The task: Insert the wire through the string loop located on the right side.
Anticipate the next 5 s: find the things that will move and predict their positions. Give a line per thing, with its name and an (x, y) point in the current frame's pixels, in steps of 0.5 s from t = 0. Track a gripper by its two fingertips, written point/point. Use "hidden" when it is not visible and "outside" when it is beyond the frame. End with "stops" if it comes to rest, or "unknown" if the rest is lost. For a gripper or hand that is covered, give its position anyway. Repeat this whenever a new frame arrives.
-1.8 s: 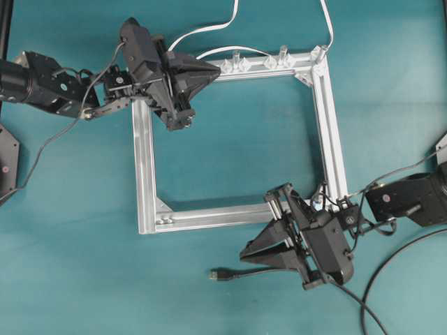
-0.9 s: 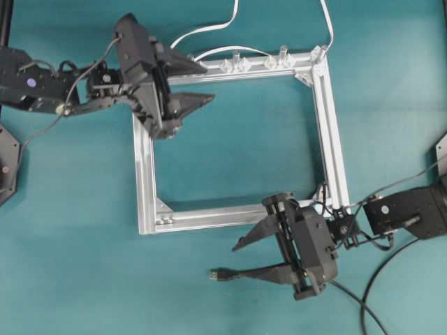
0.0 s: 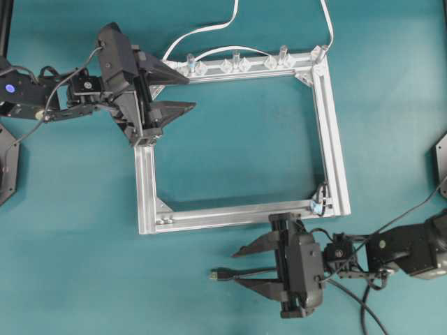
black USB cable: (344, 289) (344, 289) (344, 289) (344, 289) (344, 290) (345, 287) (346, 283) (352, 278) (369, 269) (384, 265) (389, 261)
robot's left gripper: (185, 76)/(195, 110) (184, 75)/(194, 109) (183, 76)/(193, 110) (183, 78)/(193, 112) (184, 78)/(193, 113) (184, 78)/(193, 113) (183, 78)/(192, 112) (182, 78)/(192, 113) (181, 80)/(190, 114) stops
robot's right gripper: (236, 287)/(234, 254) (238, 286)/(236, 255) (235, 289)/(233, 259) (235, 289)/(234, 259) (237, 280)/(237, 274) (237, 280)/(236, 274) (232, 272)/(231, 266) (233, 273)/(232, 266) (256, 265)/(255, 258) (302, 257)/(300, 251) (346, 235)/(344, 229)

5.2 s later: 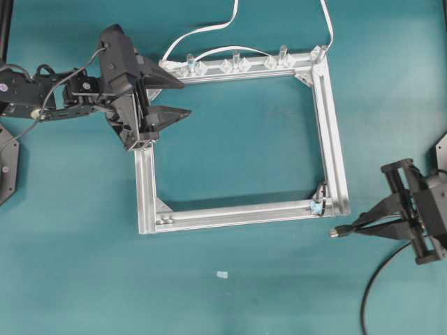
black USB cable: (388, 258) (391, 256) (395, 253) (397, 251) (397, 251) (398, 250) (399, 250) (399, 249) (398, 251) stops
robot's left gripper: (181, 82)/(190, 116) (182, 81)/(191, 115) (182, 81)/(192, 115) (182, 80)/(192, 114) (183, 80)/(193, 114) (184, 80)/(193, 114) (187, 77)/(197, 112) (191, 82)/(200, 118) (194, 93)/(201, 129) (194, 101)/(200, 137) (215, 123)/(219, 159)
robot's right gripper: (358, 230)/(356, 225) (364, 227)/(362, 221) (359, 205)/(358, 200) (357, 198)/(356, 193) (357, 197)/(356, 192) (357, 197)/(356, 191) (357, 197)/(355, 192) (346, 201)/(345, 195) (328, 202)/(327, 197) (315, 206)/(315, 200) (314, 205)/(314, 200)

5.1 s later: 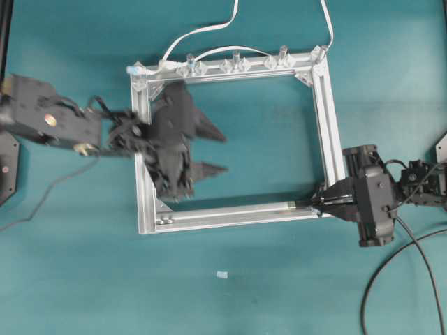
black USB cable: (395, 251) (395, 251) (395, 251) (395, 251) (395, 251) (395, 251) (395, 251) (395, 251) (395, 252) (394, 251) (384, 245)
robot's left gripper: (222, 133)/(225, 170) (241, 186)/(238, 223) (247, 184)/(245, 221) (298, 181)/(299, 217) (304, 197)/(303, 231) (310, 197)/(310, 221) (316, 200)/(316, 214) (316, 200)/(316, 214) (317, 200)/(317, 214) (317, 203)/(318, 218) (283, 198)/(283, 213)
robot's right gripper: (314, 205)/(314, 200) (314, 205)/(313, 199) (314, 205)/(313, 199) (313, 203)/(312, 198) (314, 203)/(314, 197) (314, 203)/(314, 197) (315, 204)/(314, 198) (316, 203)/(316, 197) (321, 208)/(320, 197) (331, 219)/(326, 181) (338, 217)/(333, 178)

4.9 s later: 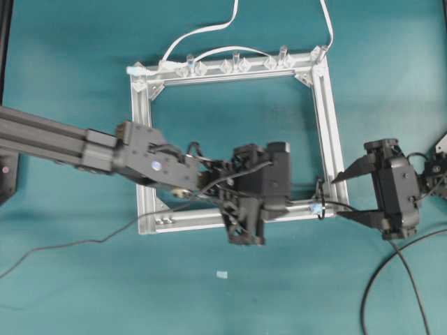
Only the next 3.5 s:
black USB cable: (388, 246) (359, 239) (342, 235) (330, 228) (319, 217) (315, 214) (315, 212) (316, 209)
robot's left gripper: (291, 200)/(291, 214) (246, 194)/(245, 209) (198, 194)/(197, 209) (166, 205)/(165, 219) (132, 212)/(131, 226) (118, 210)/(118, 224) (115, 198)/(113, 234) (130, 196)/(124, 235)

